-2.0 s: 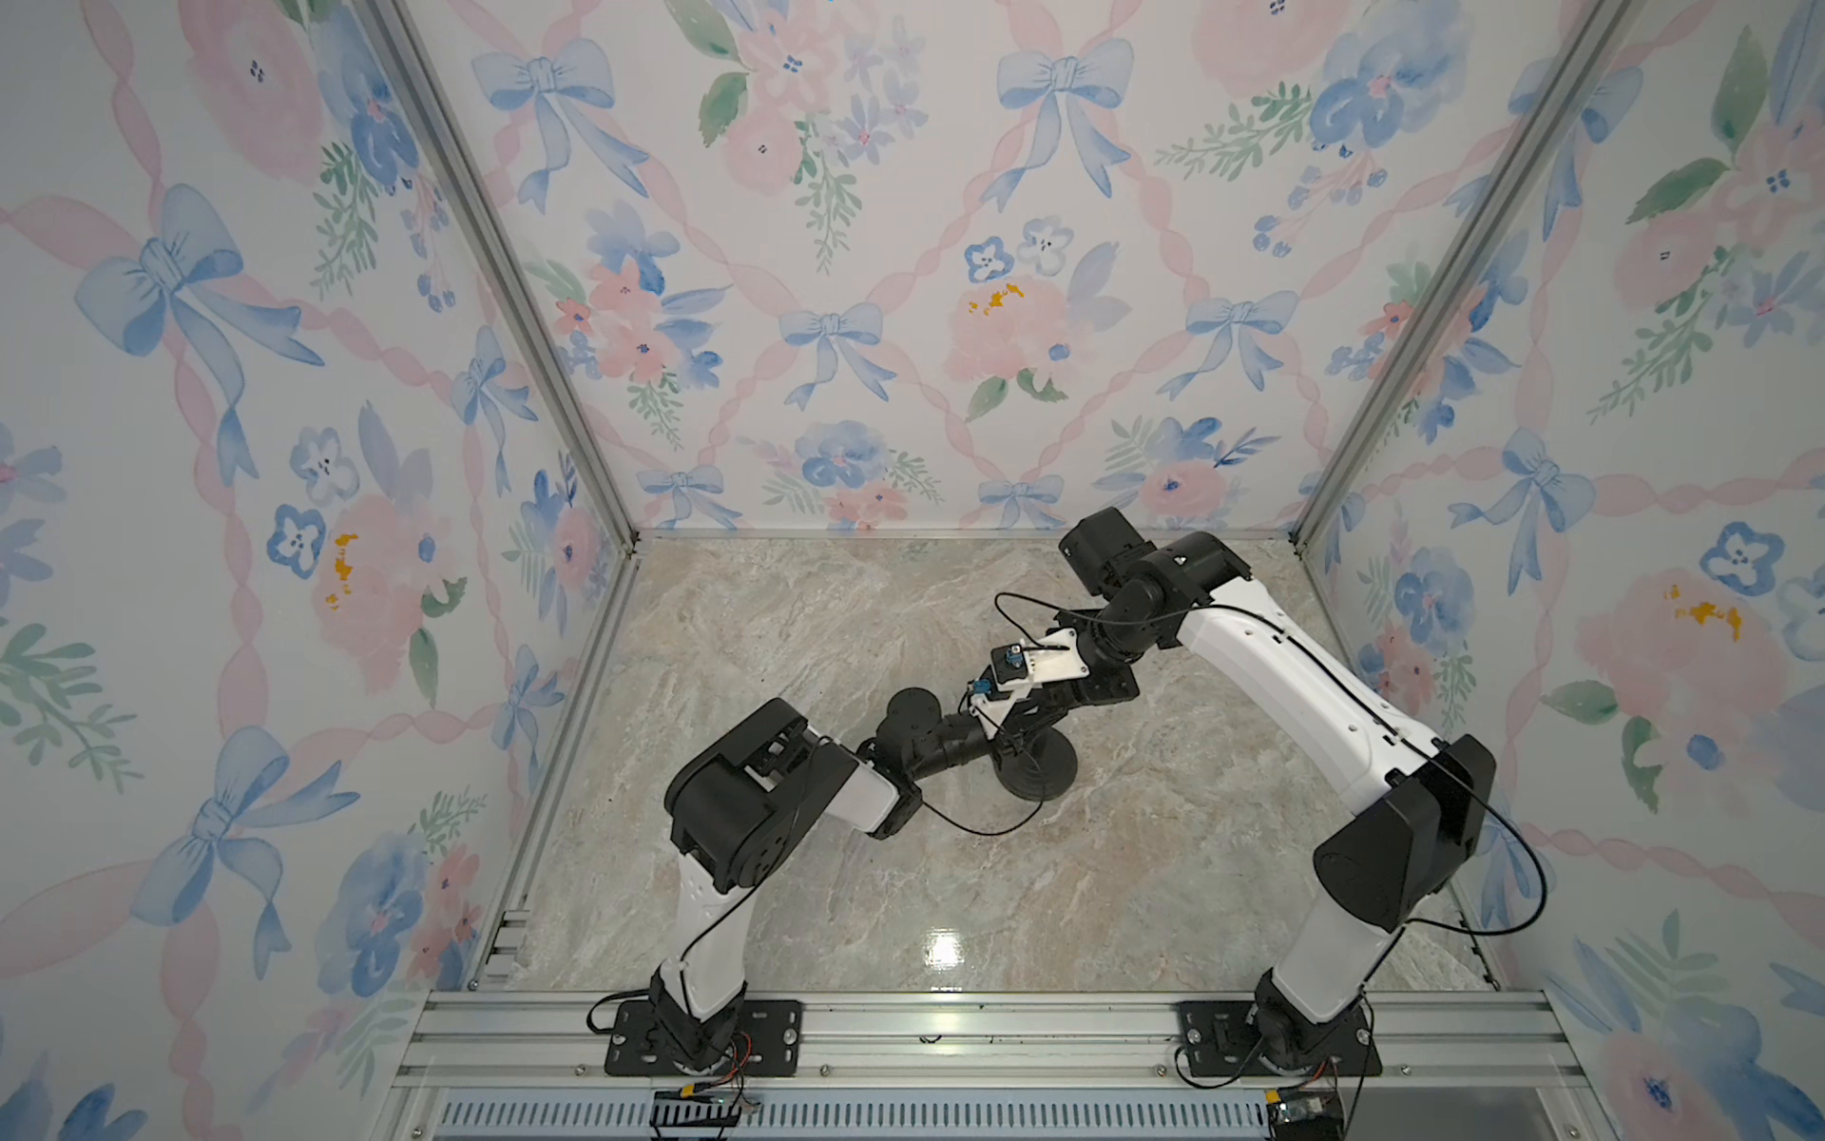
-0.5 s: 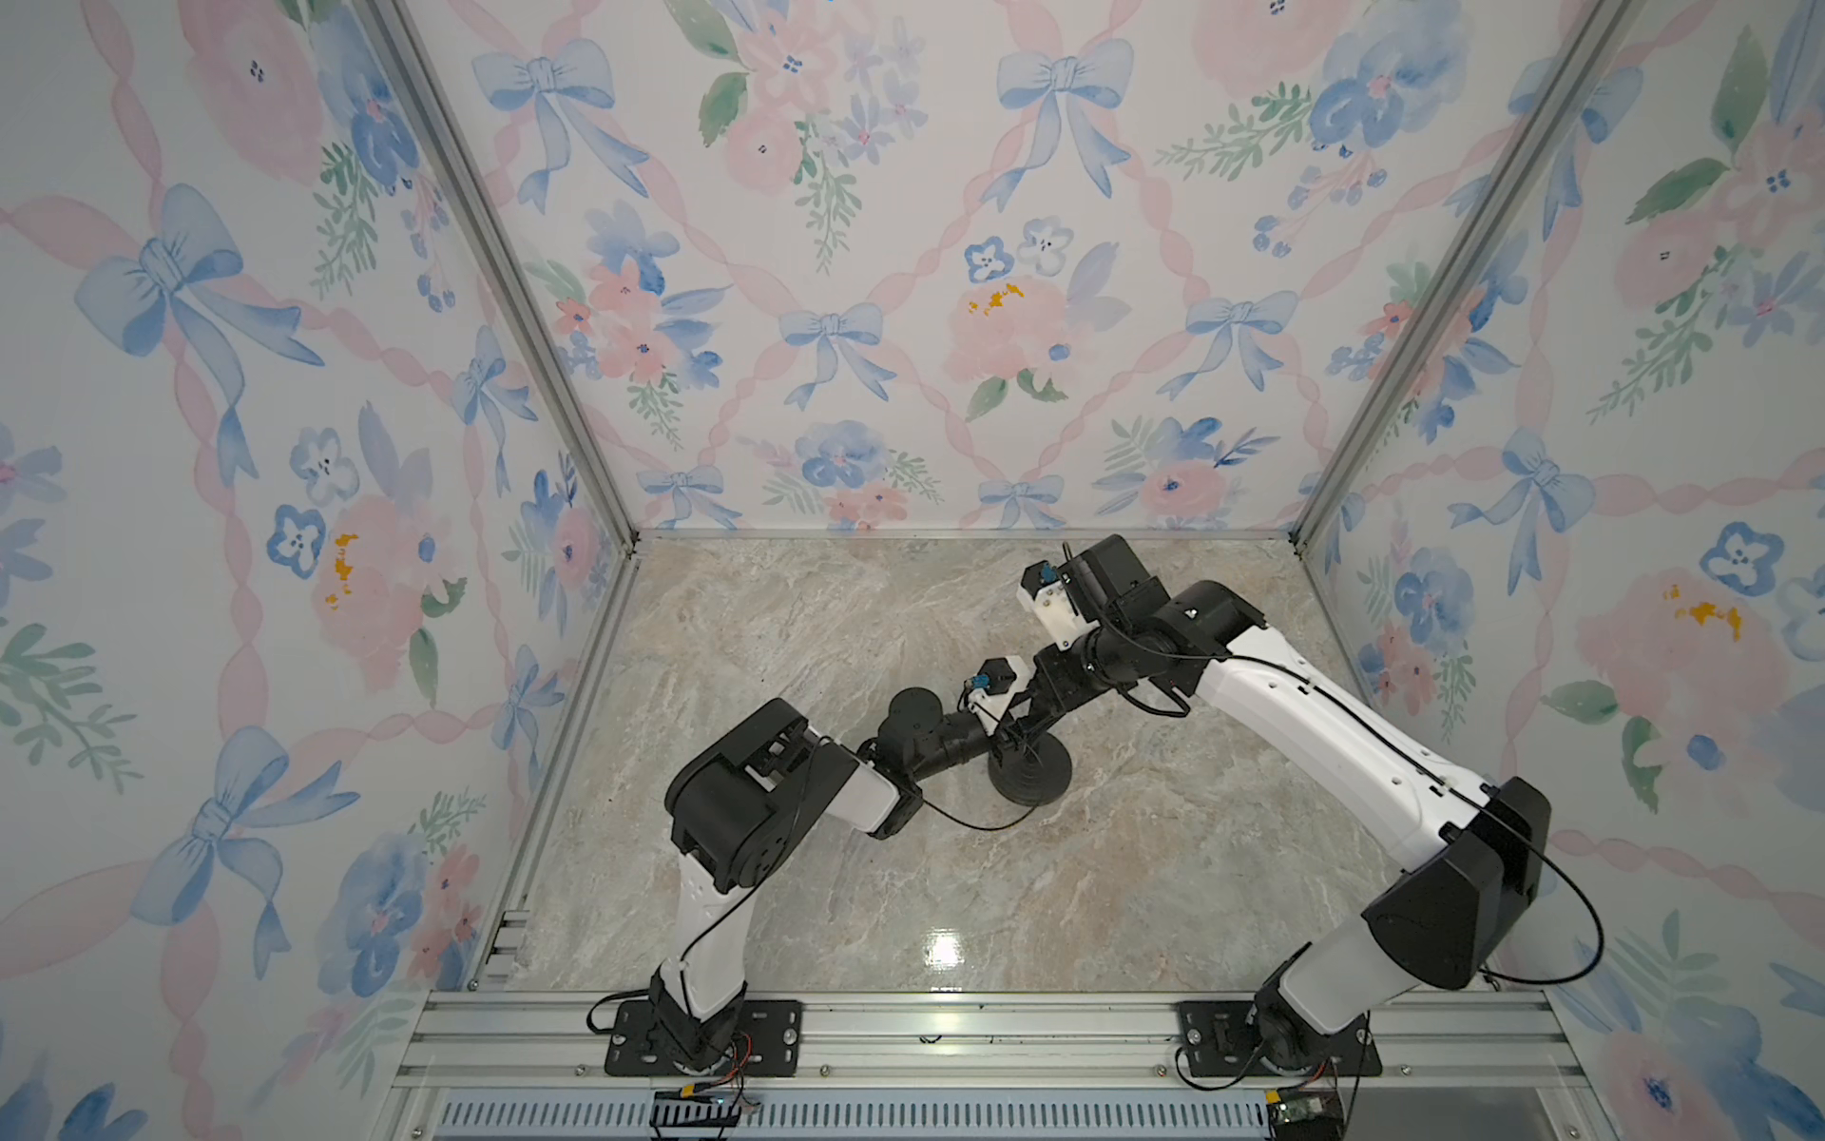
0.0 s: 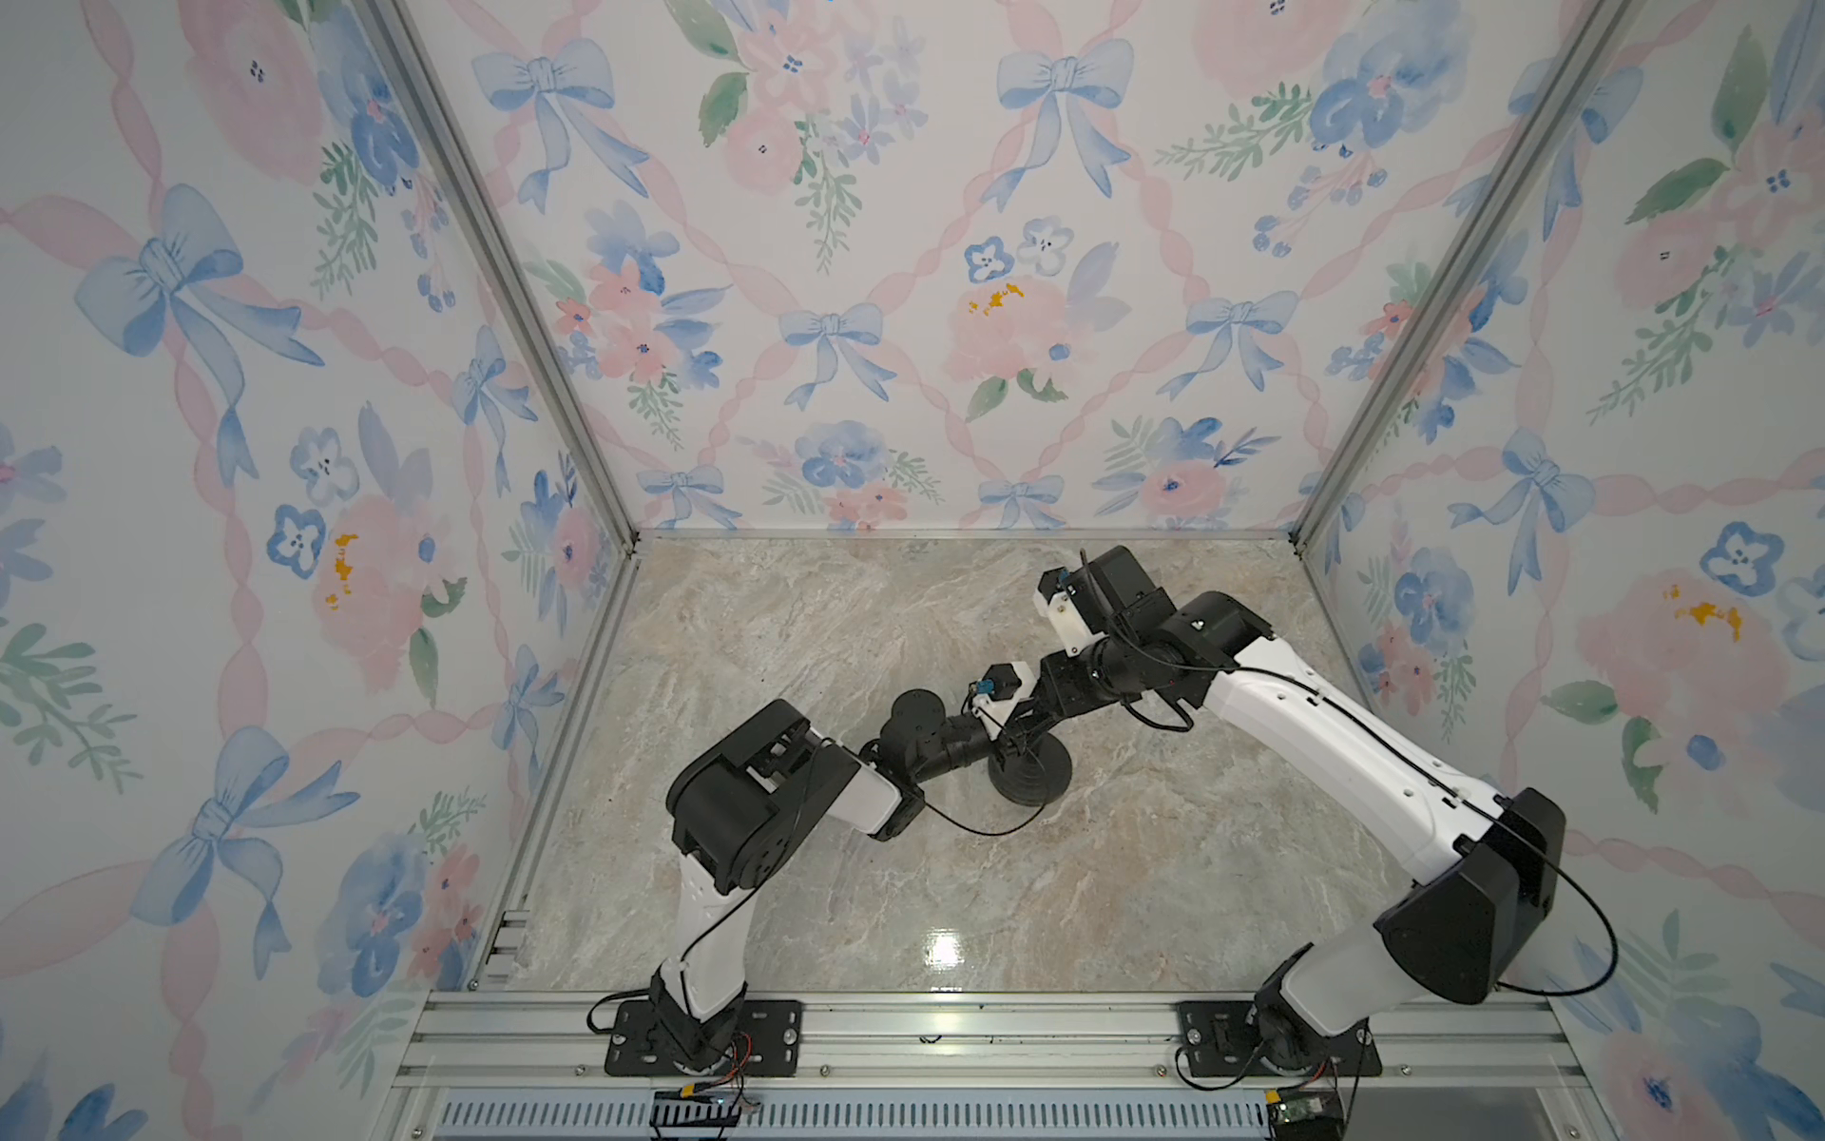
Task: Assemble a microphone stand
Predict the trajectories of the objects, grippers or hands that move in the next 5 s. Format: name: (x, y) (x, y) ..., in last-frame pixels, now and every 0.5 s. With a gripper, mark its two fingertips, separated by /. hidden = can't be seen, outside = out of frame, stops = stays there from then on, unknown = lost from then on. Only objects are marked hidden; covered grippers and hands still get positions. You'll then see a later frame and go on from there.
robot's right gripper: (1039, 692)/(1066, 682) (1069, 710)/(1086, 636) (1060, 733)/(1038, 676) (1053, 726)/(1043, 688) (1033, 722)/(1042, 688) (1027, 715)/(1050, 689) (1030, 715)/(1060, 691) (1078, 720)/(1083, 647) (1060, 731)/(1038, 679) (1048, 703)/(1044, 684) (1053, 702)/(1057, 689)

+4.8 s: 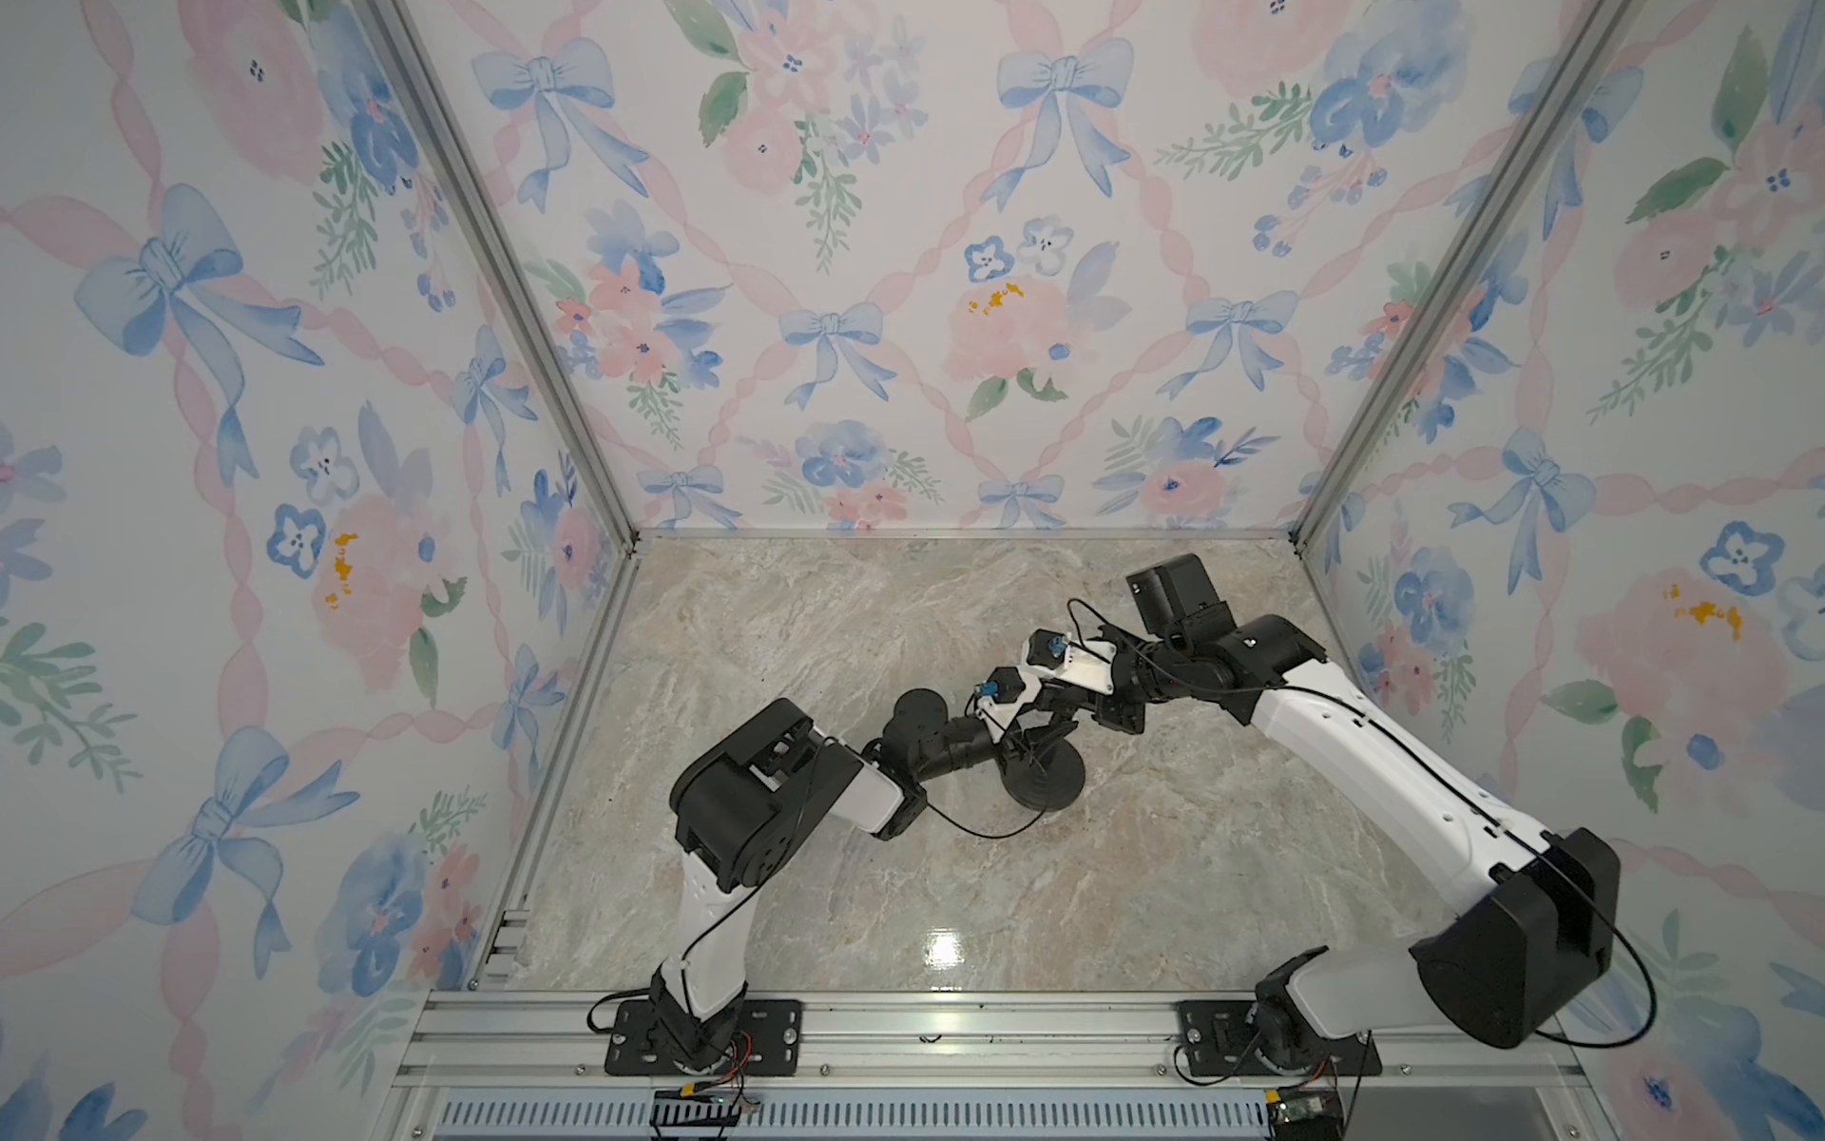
robot's right gripper: (1056, 703)/(1058, 686) (1058, 695)/(1064, 685) (1048, 692)/(1058, 686) (1051, 691)/(1070, 688) (1075, 760)/(1096, 693) (1078, 723)/(1051, 661) (1068, 714)/(1052, 676) (1065, 713)/(1065, 677) (1059, 720)/(1075, 687) (1058, 717)/(1087, 694) (1065, 718)/(1101, 709)

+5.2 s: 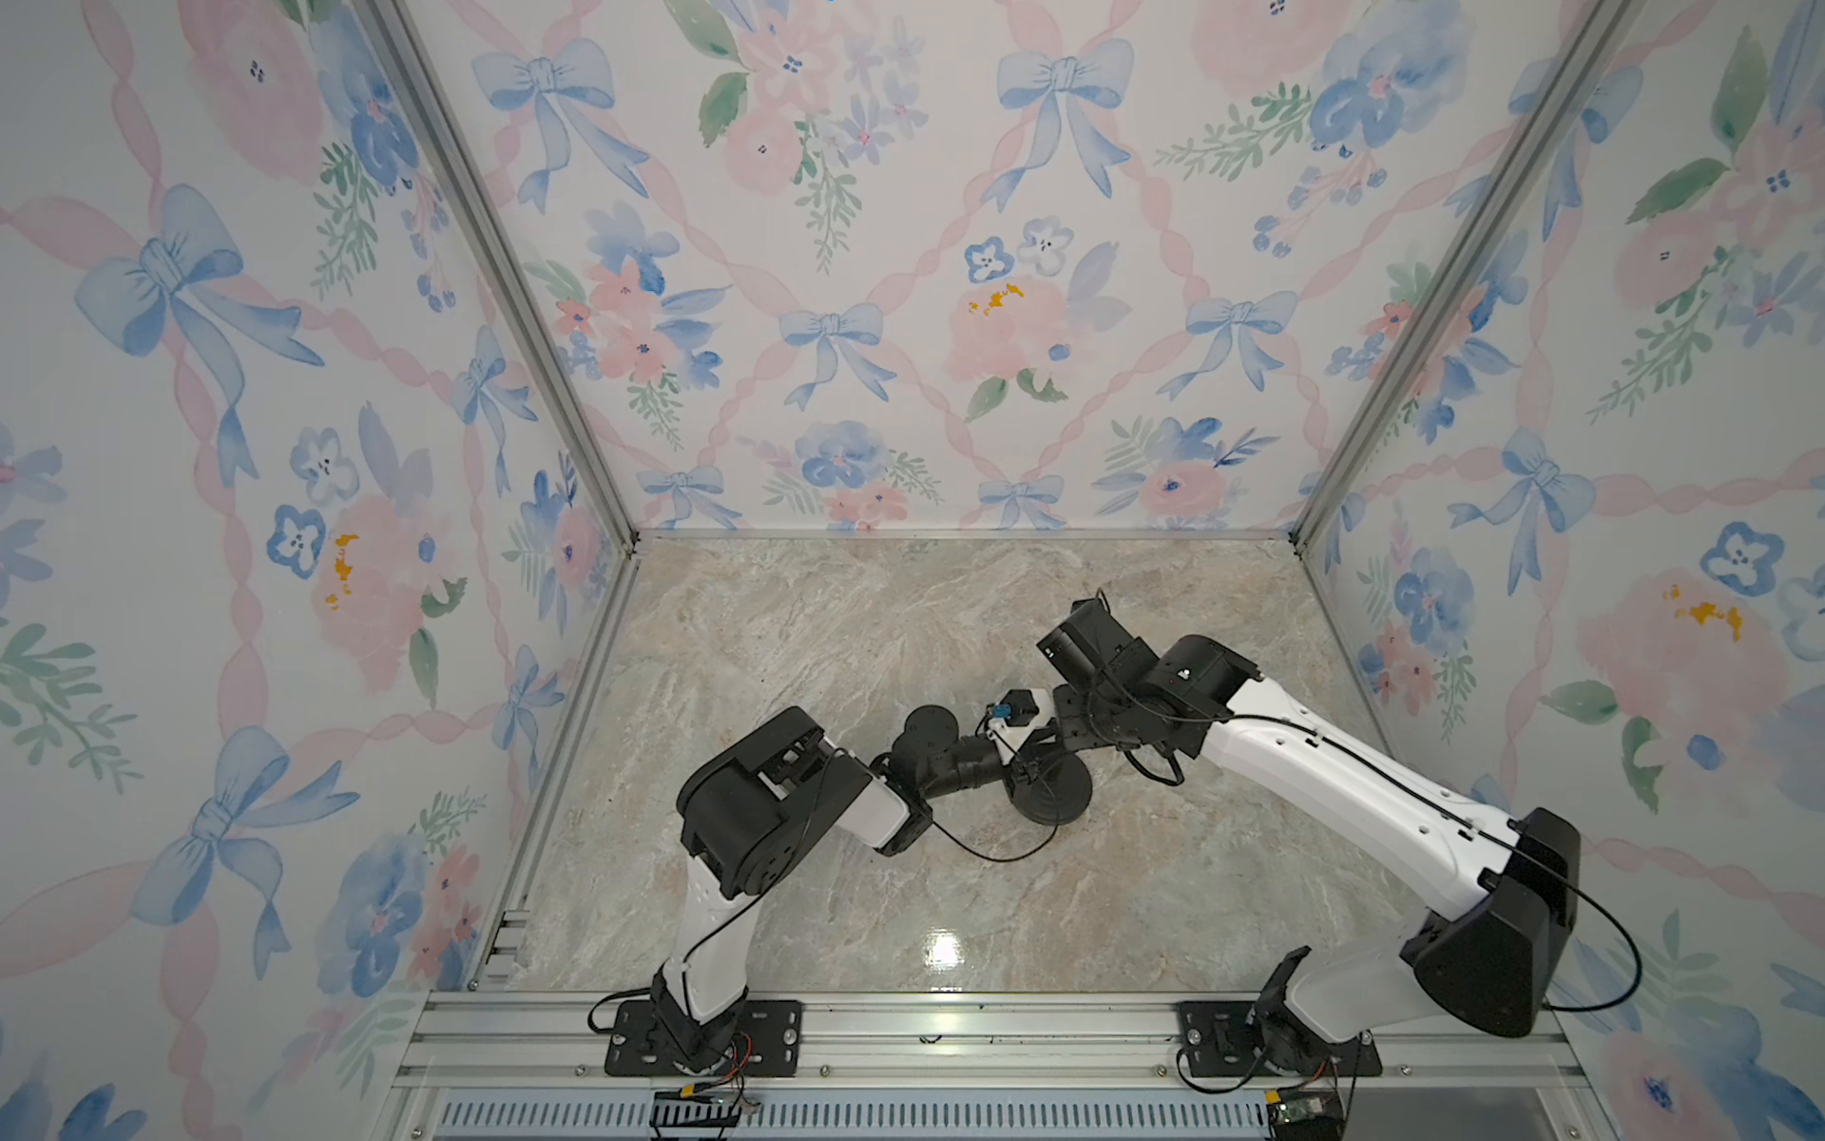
robot's right gripper: (1067, 717)/(1104, 711) (1071, 717)/(1119, 696) (1093, 745)/(1082, 675) (1078, 724)/(1071, 691) (1068, 720)/(1074, 701) (1066, 719)/(1082, 710) (1049, 715)/(1076, 708) (1058, 705)/(1106, 641) (1065, 748)/(1049, 676) (1061, 742)/(1054, 705) (1037, 729)/(1055, 698)

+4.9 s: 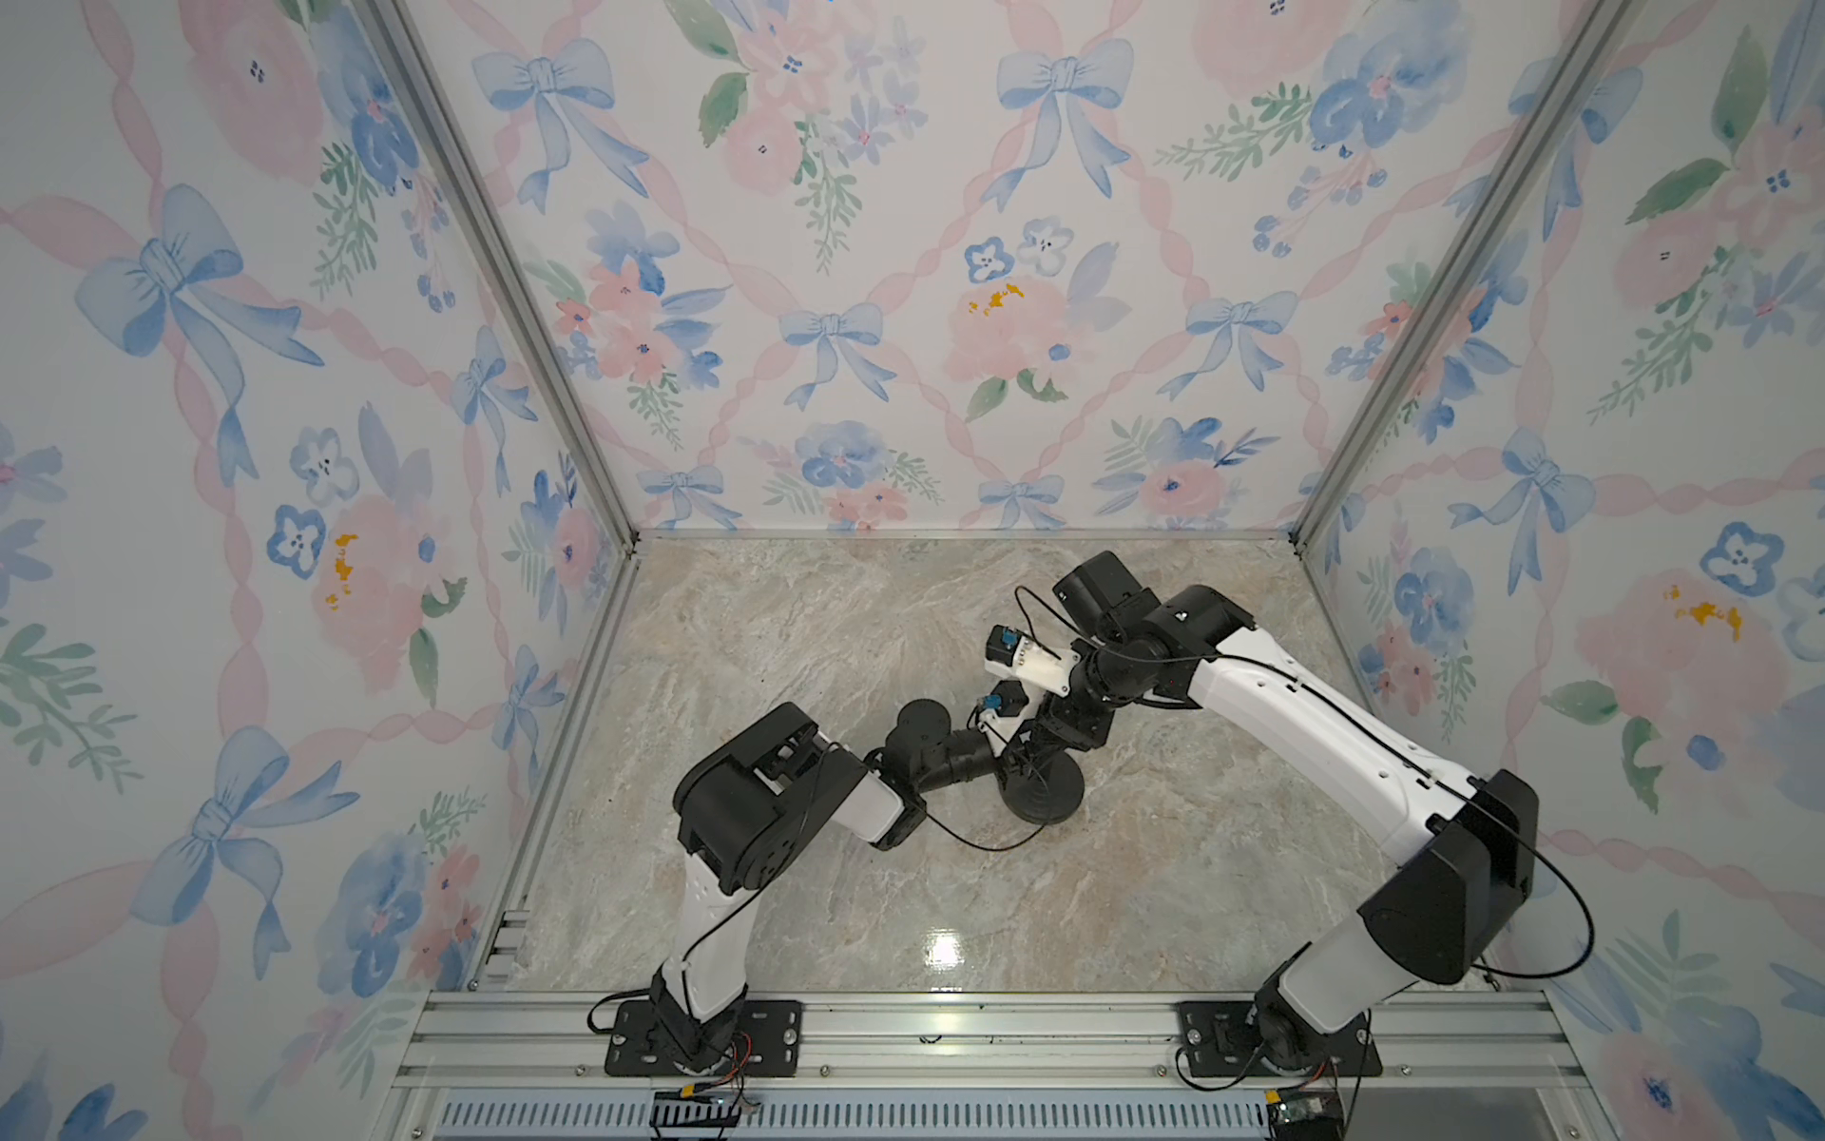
black microphone stand with round base: (1041, 776) (1043, 772) (1039, 768) (1038, 767) (1038, 767) (1038, 767) (1038, 767) (1035, 773) (1034, 764) (1040, 748) (1027, 742)
black microphone clip: (1058, 716) (1054, 712) (1059, 704) (1056, 702) (1057, 704) (1060, 703) (1063, 702) (1061, 707) (1058, 698) (1058, 682) (1044, 676)
robot's left gripper: (1063, 715)/(1075, 739) (1060, 715)/(1074, 739) (1062, 715)/(1070, 730) (1061, 714)/(1069, 729) (1062, 715)/(1070, 730) (1062, 715)/(1070, 730) (1056, 707)/(1071, 733) (1053, 705)/(1073, 739) (965, 697)/(1013, 738) (976, 757)/(1006, 746) (993, 764)/(1006, 748)
robot's right gripper: (1038, 734)/(1051, 701) (1032, 724)/(1063, 703) (1039, 717)/(1084, 695) (1085, 723)/(1099, 652) (1071, 743)/(1055, 683) (1055, 720)/(1047, 687) (1052, 712)/(1055, 687) (1043, 714)/(1059, 696) (1053, 685)/(1070, 666) (1052, 685)/(1068, 663) (1037, 685)/(1052, 663)

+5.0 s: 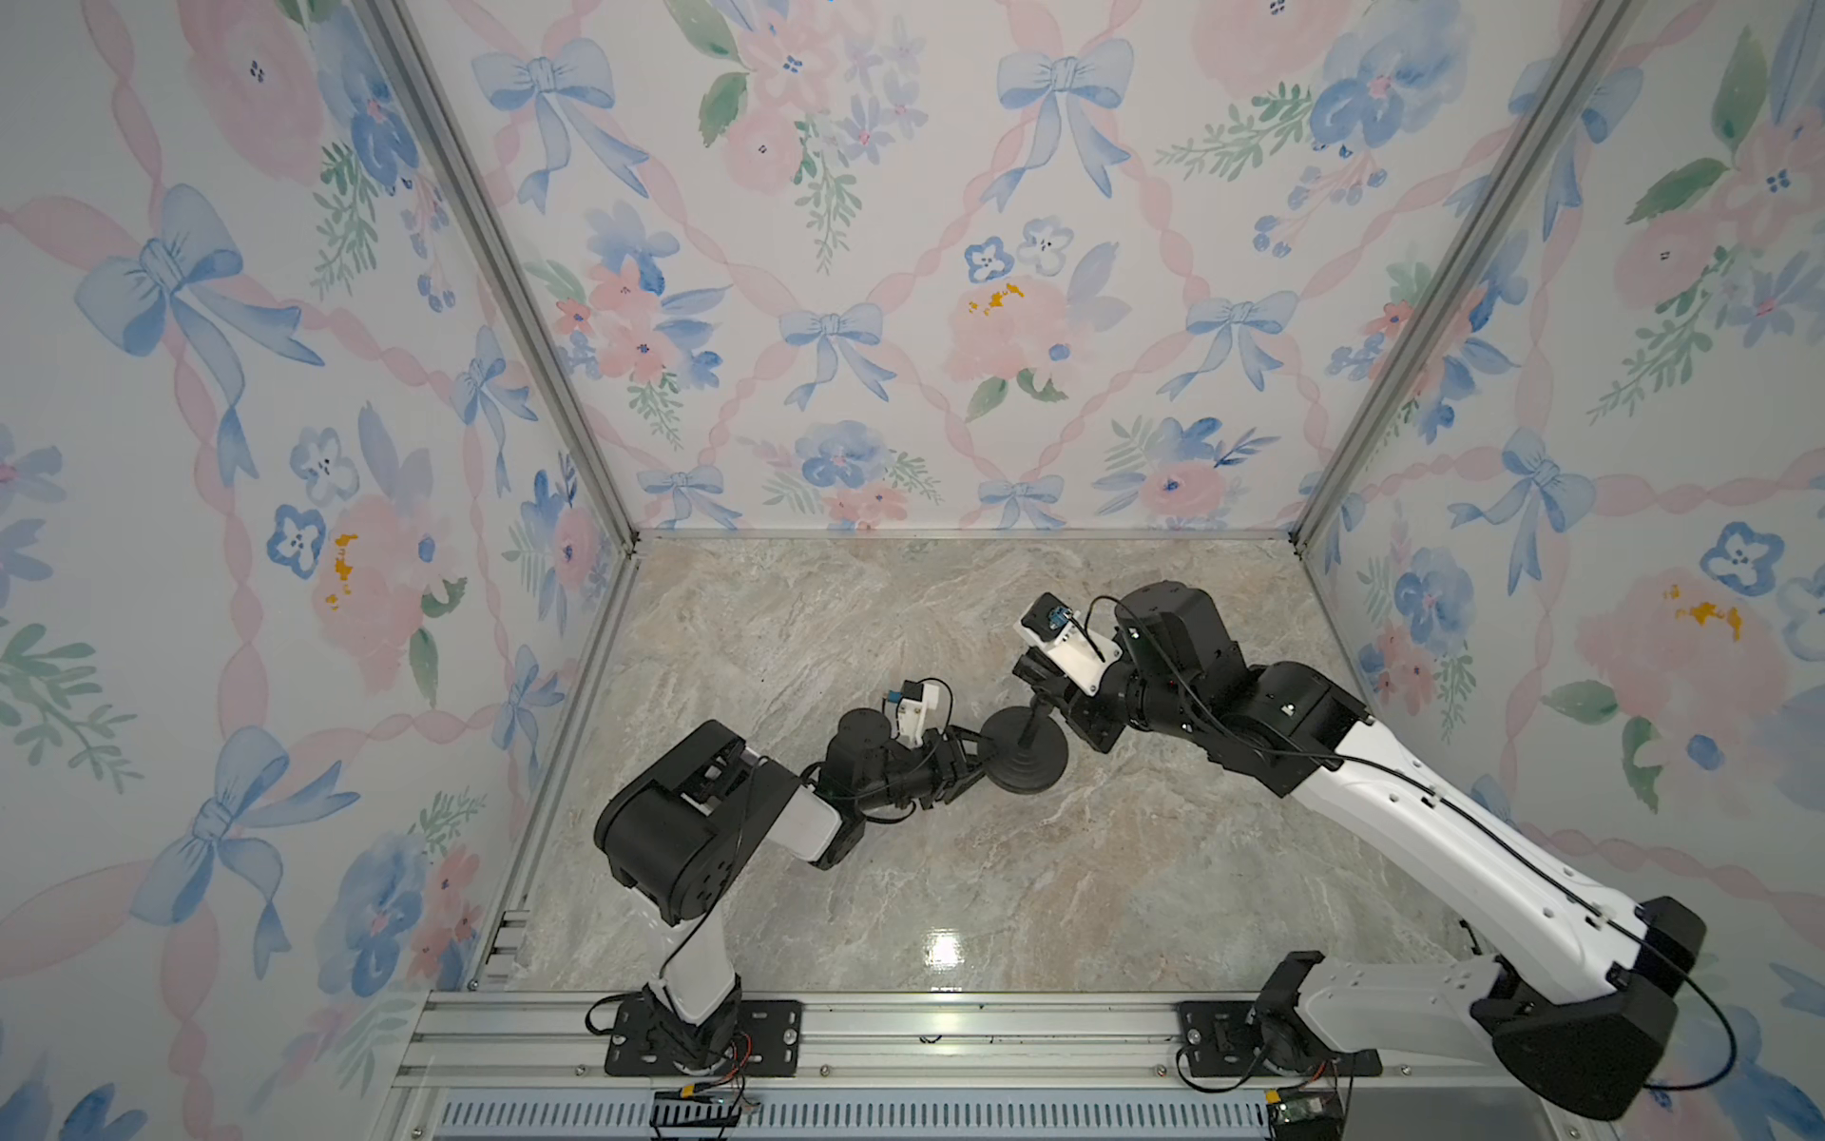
black microphone stand with round base: (1027, 742) (1019, 739) (1004, 732) (996, 736) (989, 744) (982, 752) (981, 753) (975, 747) stops
black microphone clip: (1044, 676) (1048, 669) (1063, 677) (1070, 695) (1073, 715) (1077, 735) (1078, 736) (1078, 725) (1069, 722) (1086, 736) (1084, 738)
robot's left gripper: (993, 764)/(1006, 748) (996, 750)/(1000, 744) (984, 743)/(988, 739) (965, 738)/(971, 735) (957, 751)/(964, 750) (959, 757)/(966, 756) (958, 758)/(965, 756) (949, 752)/(956, 751) stops
robot's right gripper: (1037, 685)/(1053, 663) (1041, 675)/(1058, 655) (1052, 677)/(1075, 671) (1050, 671)/(1094, 680) (1082, 752)/(1078, 667) (1080, 749)/(1066, 684) (1070, 738)/(1068, 696) (1053, 726)/(1072, 697) (1042, 717)/(1080, 718) (1103, 780)/(1109, 686) (1086, 762)/(1080, 722)

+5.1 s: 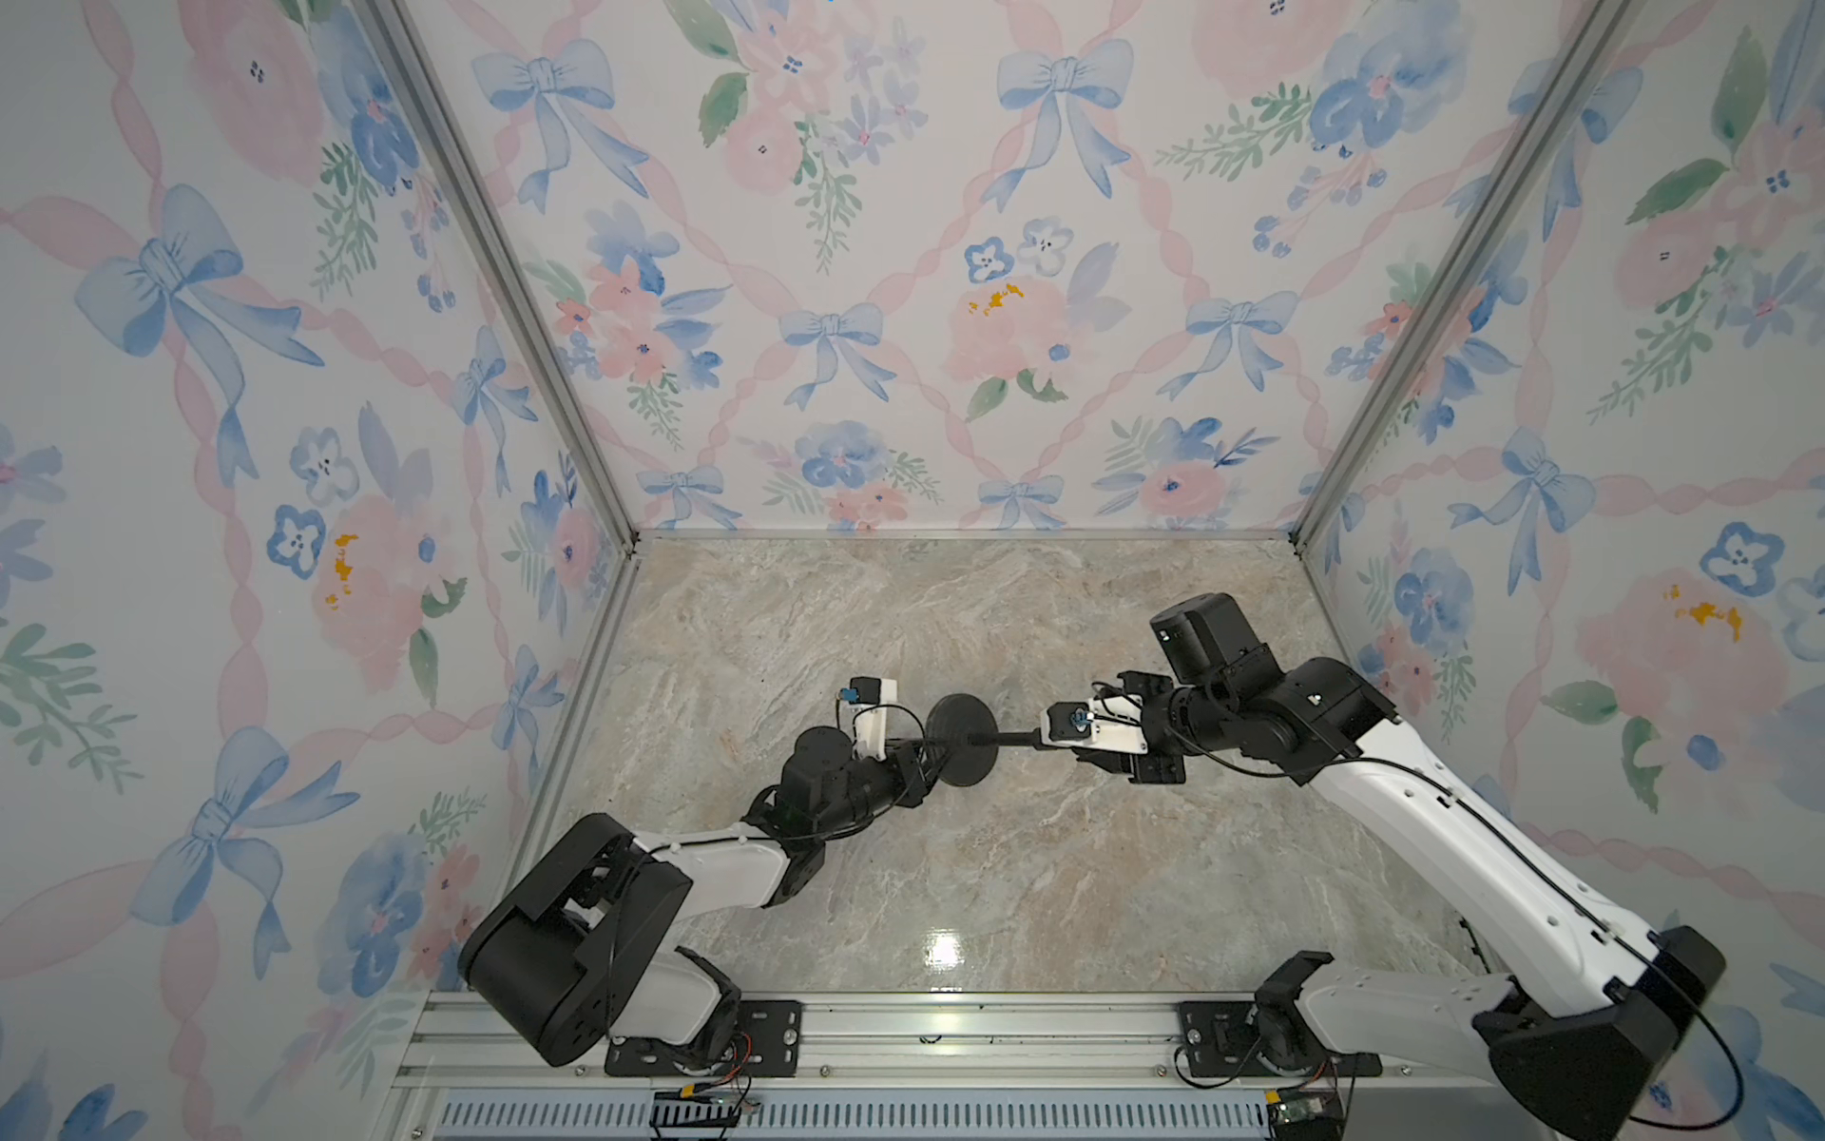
robot's right gripper: (1081, 757)/(1078, 723) (1050, 733)/(1066, 708) (1058, 733)/(1090, 684) (1113, 811)/(1083, 739) (1101, 786)/(1080, 752) (1080, 802)/(1071, 763) (1049, 788)/(1062, 751) (1048, 772)/(1064, 741) (1035, 736)/(1057, 730) (1032, 711)/(1058, 732) (1099, 786)/(1130, 701)

